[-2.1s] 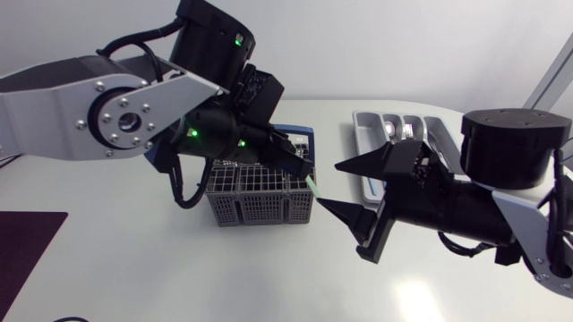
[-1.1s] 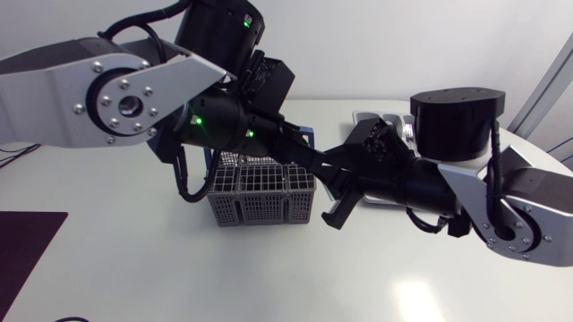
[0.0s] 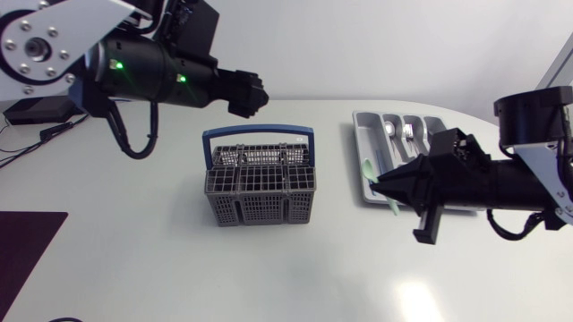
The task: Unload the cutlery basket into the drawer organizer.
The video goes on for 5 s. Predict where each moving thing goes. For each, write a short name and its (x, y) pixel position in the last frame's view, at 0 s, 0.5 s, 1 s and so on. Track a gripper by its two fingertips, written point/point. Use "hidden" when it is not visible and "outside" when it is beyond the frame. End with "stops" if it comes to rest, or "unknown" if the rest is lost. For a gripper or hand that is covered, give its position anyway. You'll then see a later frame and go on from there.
light green spoon: (380, 186) (427, 175) (430, 187) (429, 196) stops
robot's left gripper: (236, 99)/(276, 111) (202, 135)/(239, 156) (182, 147)/(218, 168) (165, 156)/(201, 175) (153, 159)/(189, 176) (173, 184)/(203, 199) (180, 182)/(210, 199) (182, 180)/(212, 198) (164, 175)/(197, 193) (129, 159)/(168, 178) (95, 165)/(141, 182)
robot's right gripper: (369, 187)/(370, 185) (422, 176)/(423, 174) (430, 189)/(430, 187) (429, 196)/(431, 170) (366, 179)/(376, 148) (317, 187)/(318, 184) (313, 191)/(313, 190) (318, 191)/(318, 191) (331, 193)/(348, 170) (380, 163)/(417, 136) (444, 145)/(498, 130)

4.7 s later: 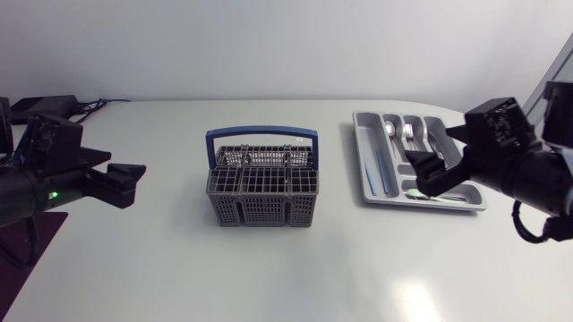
robot's left gripper: (115, 161)/(157, 179) (77, 173)/(126, 183) (70, 187)/(121, 192) (76, 201)/(125, 204) stops
robot's right gripper: (401, 156)/(445, 133) (460, 152)/(517, 140) (459, 179)/(515, 173) (451, 199)/(503, 198) stops

